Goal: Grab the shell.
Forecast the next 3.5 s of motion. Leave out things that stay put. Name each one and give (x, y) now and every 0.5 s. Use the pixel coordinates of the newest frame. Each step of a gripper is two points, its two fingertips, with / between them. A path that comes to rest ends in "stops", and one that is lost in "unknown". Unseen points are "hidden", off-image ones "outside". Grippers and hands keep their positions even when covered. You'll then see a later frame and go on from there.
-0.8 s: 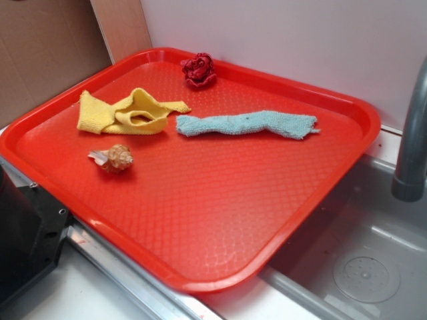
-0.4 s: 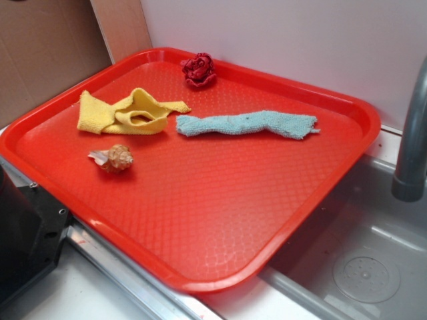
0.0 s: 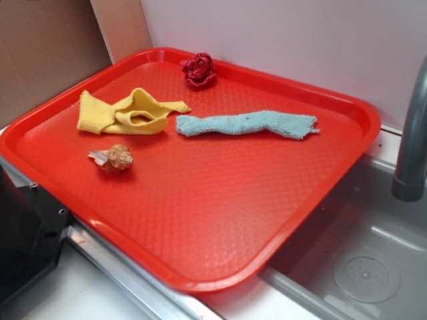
tan spiral seashell: (113, 159) (113, 159) (113, 159) (113, 159) (122, 153) (127, 136) (105, 83) (83, 29)
robot's right gripper: outside (28, 47)/(88, 22) (63, 112)/(109, 76) (97, 156)/(133, 121) (115, 169)/(145, 141) (121, 164)/(143, 144) (100, 104)/(130, 87) (85, 45)/(121, 33)

